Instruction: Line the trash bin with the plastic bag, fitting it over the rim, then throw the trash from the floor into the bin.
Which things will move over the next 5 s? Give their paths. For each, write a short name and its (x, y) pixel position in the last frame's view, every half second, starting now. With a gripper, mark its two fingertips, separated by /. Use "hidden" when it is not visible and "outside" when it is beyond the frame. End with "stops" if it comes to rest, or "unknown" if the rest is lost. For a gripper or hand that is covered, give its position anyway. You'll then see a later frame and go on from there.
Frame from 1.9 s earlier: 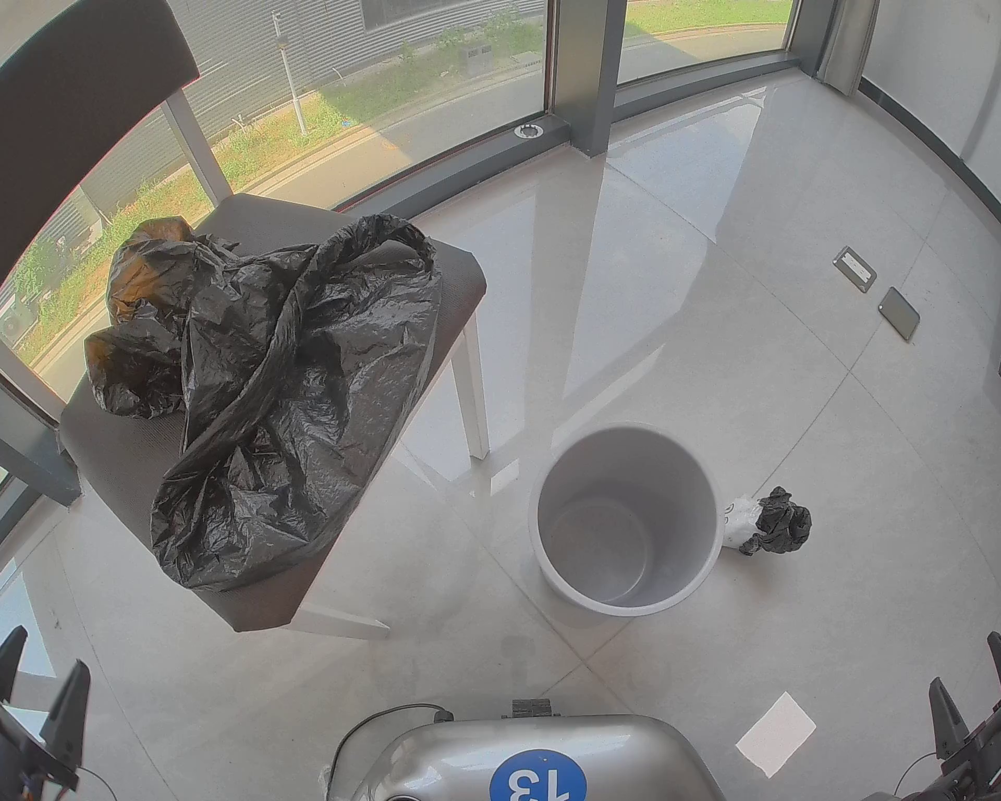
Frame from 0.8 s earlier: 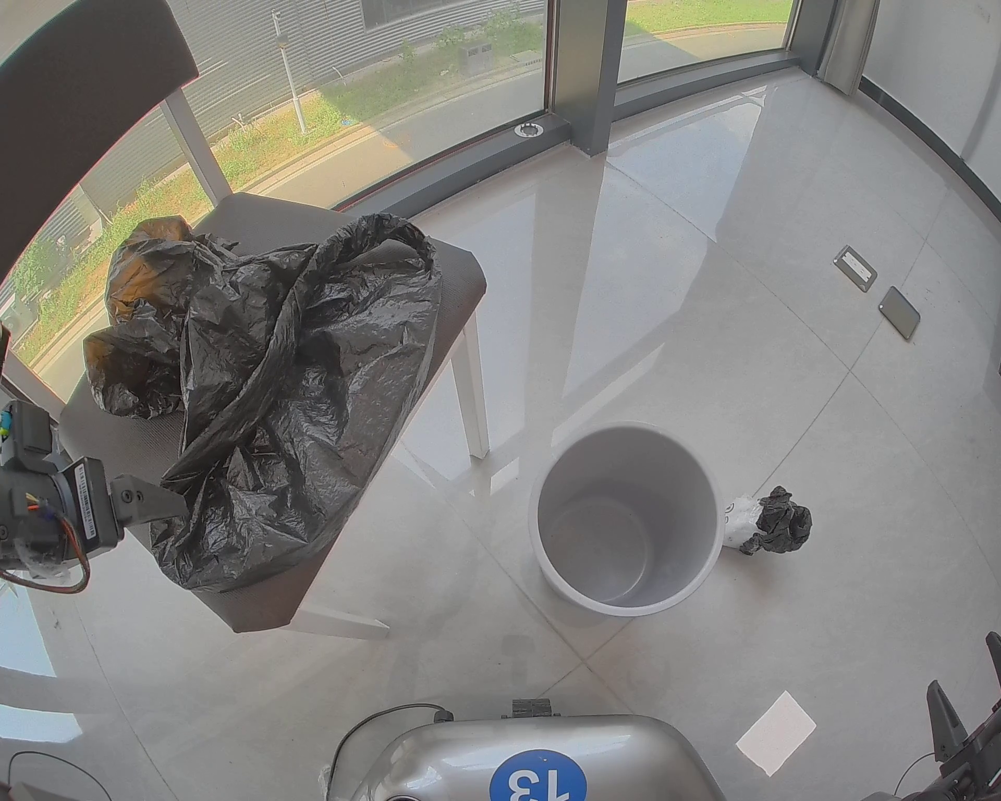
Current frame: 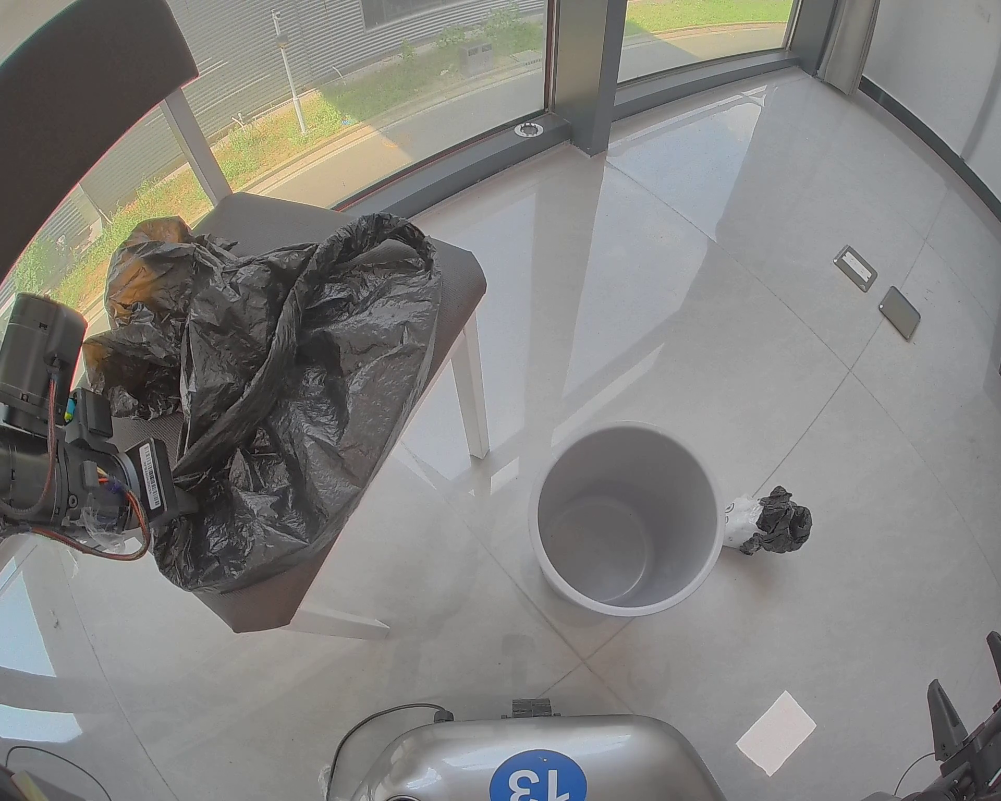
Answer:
black plastic bag: (263, 383) (263, 367) (272, 348) (316, 345) (378, 397) (378, 470) (394, 458) (444, 389) (446, 344) (410, 314) (392, 326)
robot's left gripper: (183, 512)/(195, 507) (171, 471)/(174, 469) (153, 379)/(157, 376) (220, 296)/(225, 292) (475, 524)/(483, 526) (386, 660)/(392, 662) (376, 617)/(383, 621) (462, 449)/(469, 450) (453, 241)/(461, 236) (514, 147)/(524, 139) (609, 131)/(621, 123)
robot's right gripper: (938, 679)/(991, 636) (938, 679)/(991, 636) (938, 679)/(991, 636) (945, 678)/(997, 629) (989, 594)/outside (944, 591)/(985, 547) (920, 657)/(969, 599) (920, 686)/(970, 624) (909, 629)/(960, 562) (833, 508)/(885, 448) (744, 460)/(799, 404)

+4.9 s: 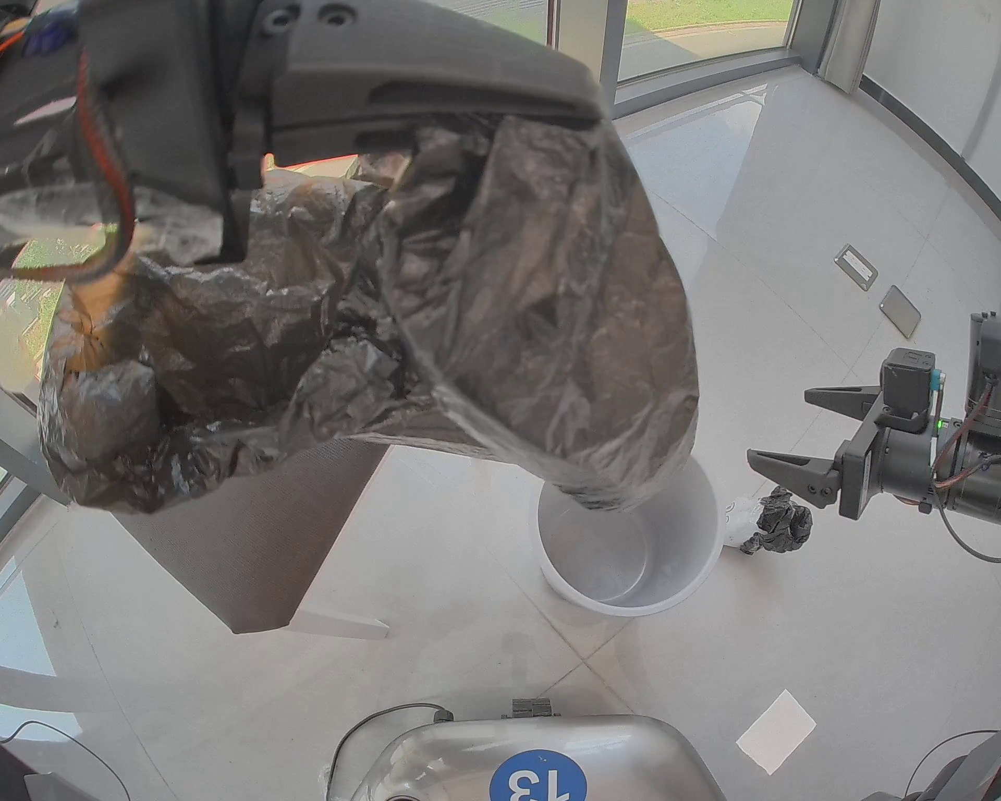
black plastic bag: (391, 321) (395, 349) (398, 378) (405, 395) (400, 380) (390, 358) (424, 368) (526, 427) (629, 486) (670, 498) (693, 497)
robot's left gripper: (594, 101)/(605, 92) (630, 372)/(641, 376) (628, 178)/(640, 175) (635, 151)/(647, 147) (612, 90)/(622, 84) (607, 50)/(616, 43) (625, 49)/(634, 43) (655, 83)/(664, 79) (752, 265)/(761, 264) (682, 377)/(689, 377) (691, 368)/(698, 368)
robot's right gripper: (752, 453)/(806, 398) (742, 502)/(795, 441) (723, 490)/(774, 451) (629, 447)/(688, 440) (605, 574)/(667, 547) (539, 567)/(608, 540) (564, 553)/(568, 551) (711, 526)/(714, 525) (856, 530)/(859, 527) (865, 536)/(868, 532) (872, 531)/(875, 526)

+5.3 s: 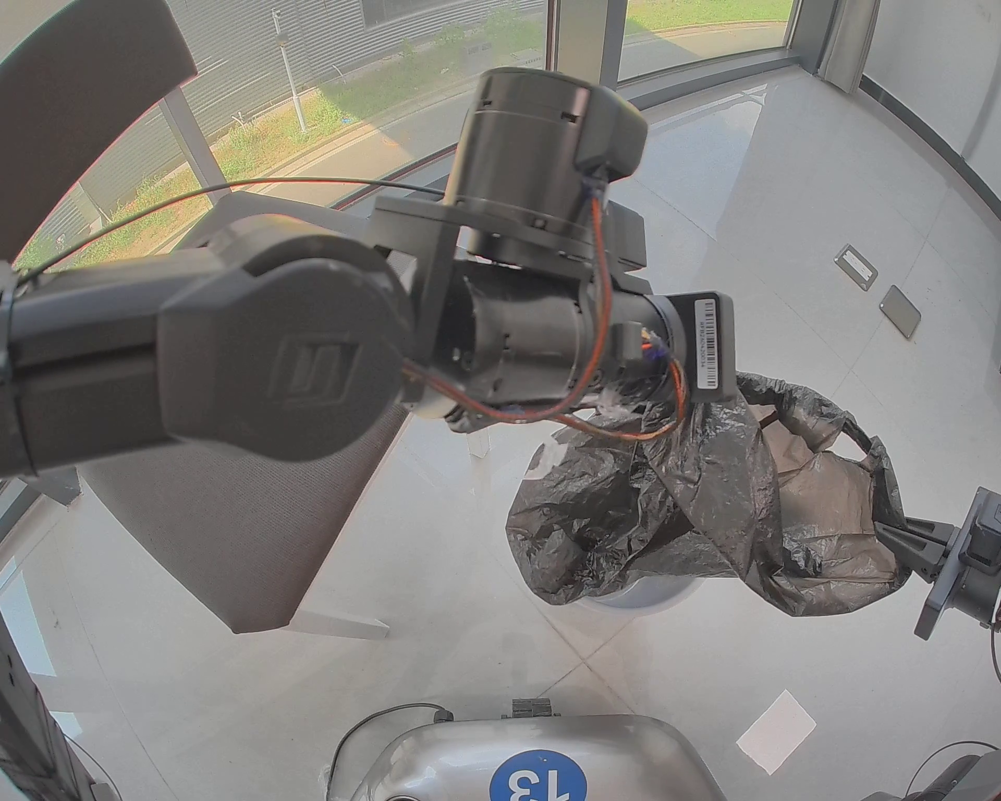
black plastic bag: (704, 496) (727, 504) (680, 504) (644, 499) (645, 503) (646, 508) (645, 513) (645, 517) (643, 521) (635, 523) (629, 523)
robot's left gripper: (709, 354)/(715, 354) (729, 368)/(735, 368) (694, 405)/(699, 406) (685, 399)/(690, 399) (705, 389)/(709, 389) (691, 438)/(695, 438) (650, 504)/(654, 505) (623, 535)/(627, 535) (592, 571)/(596, 572) (541, 582)/(545, 583) (509, 568)/(522, 572)
robot's right gripper: (878, 526)/(881, 522) (887, 523)/(890, 518) (892, 513)/(895, 509) (892, 517)/(895, 513) (893, 518)/(895, 514) (896, 519)/(899, 514) (890, 519)/(893, 515) (846, 517)/(891, 456) (831, 512)/(883, 441) stops

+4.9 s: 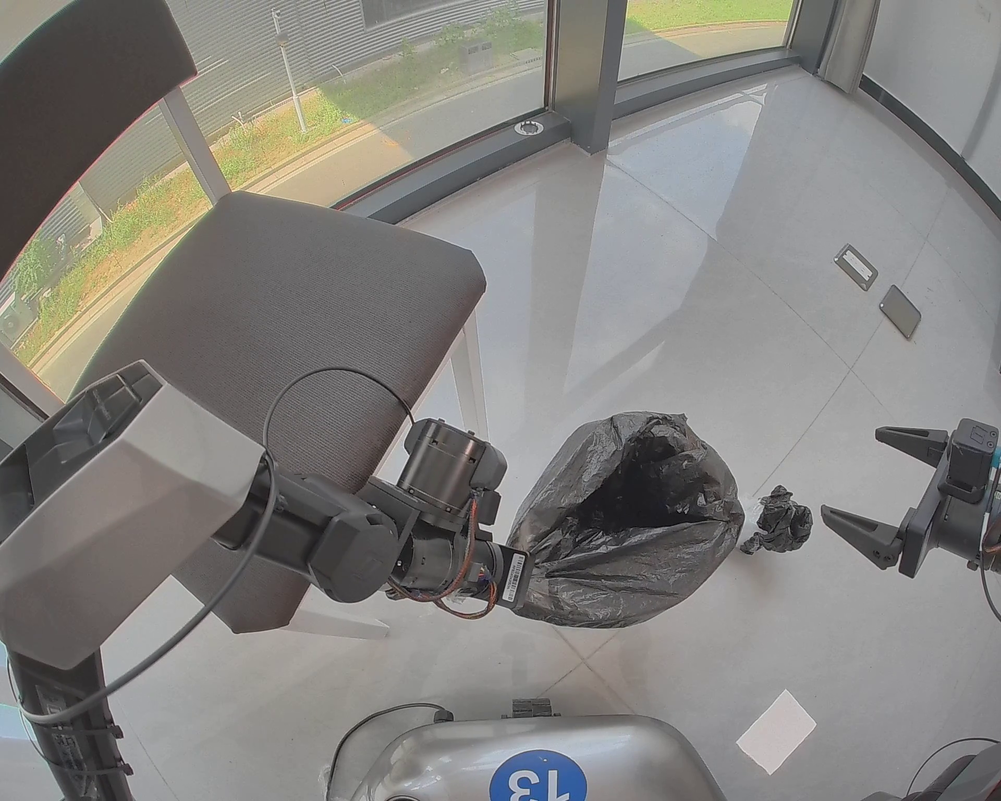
crumpled black and white trash: (768, 521) (768, 521) (768, 521) (768, 521) (768, 521) (768, 521) (768, 521) (768, 521) (769, 521) (774, 515) (784, 480)
robot's left gripper: (514, 570)/(518, 571) (474, 545)/(555, 568) (494, 473)/(582, 499) (504, 414)/(604, 441) (459, 339)/(562, 362) (432, 272)/(537, 284) (472, 282)/(582, 295) (488, 277)/(599, 290) (489, 283)/(600, 295) (496, 295)/(606, 307) (502, 315)/(611, 332)
robot's right gripper: (826, 507)/(878, 436) (825, 508)/(877, 436) (826, 529)/(879, 459) (831, 536)/(886, 468) (827, 523)/(878, 463) (791, 487)/(837, 443) (781, 502)/(823, 464) (770, 517)/(810, 482) (761, 522)/(801, 489) (779, 507)/(781, 505) (810, 453)/(812, 451)

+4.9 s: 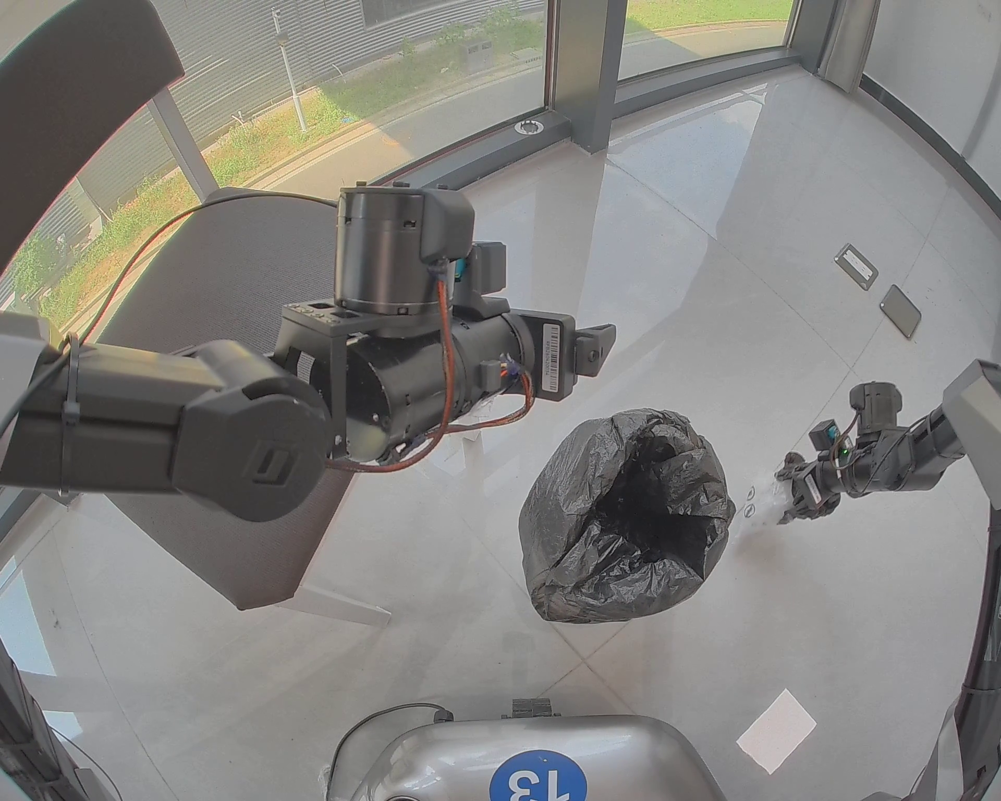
crumpled black and white trash: (787, 491) (771, 434) (755, 405) (731, 447) (683, 498) (642, 527) (635, 526) (635, 519) stops
robot's left gripper: (502, 317)/(611, 333) (496, 301)/(606, 319) (467, 353)/(573, 376) (458, 358)/(563, 380) (435, 359)/(540, 381) (433, 357)/(538, 379) (436, 357)/(542, 378) (440, 383)/(545, 408) (502, 447)/(609, 481) (439, 443)/(555, 462) (176, 333)/(291, 338)
robot's right gripper: (798, 476)/(800, 474) (812, 379)/(814, 376) (769, 381)/(771, 377) (763, 431)/(765, 427) (706, 483)/(709, 478) (653, 509)/(655, 505) (626, 547)/(663, 476) (636, 541)/(678, 465) (742, 528)/(792, 461) (849, 520)/(906, 465) (970, 598)/outside

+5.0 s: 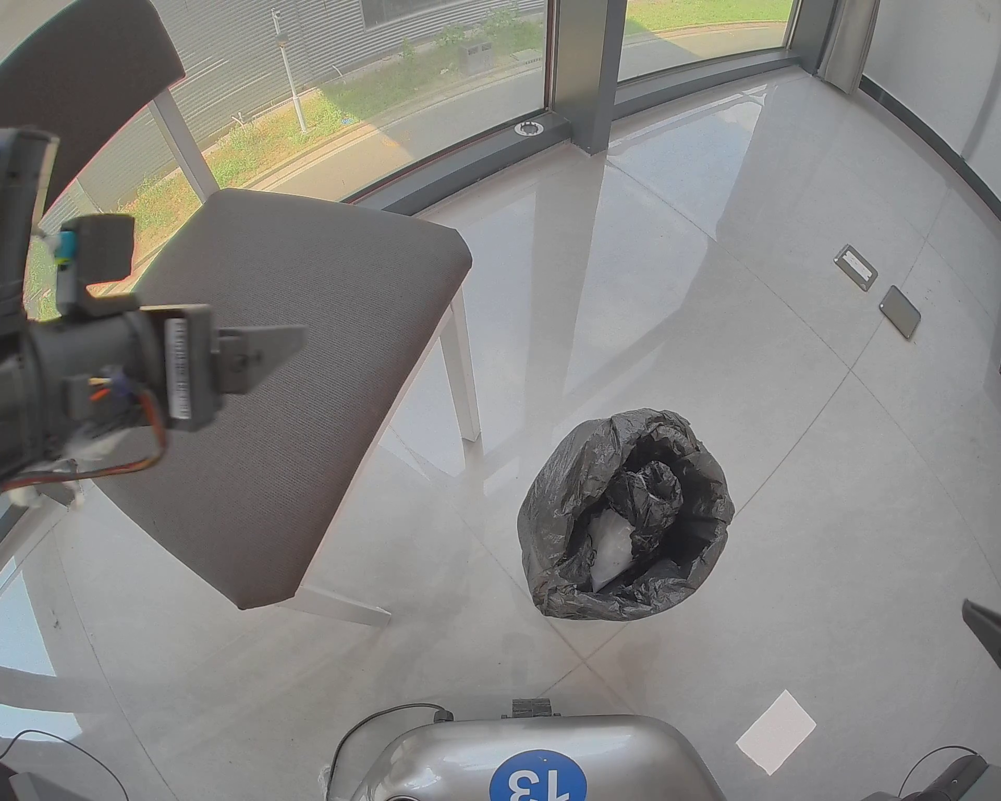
robot's left gripper: (176, 333)/(291, 338) outside outside outside (37, 679)/(111, 717) (77, 694)/(155, 754) (51, 675)/(126, 720) (29, 667)/(96, 690) (25, 656)/(99, 689) (56, 671)/(133, 718) (55, 672)/(128, 714)
robot's right gripper: (970, 598)/outside (999, 702)/outside (984, 706)/outside (974, 649)/outside (981, 634)/outside (987, 630)/outside (959, 656)/outside (940, 676)/(993, 636) stops

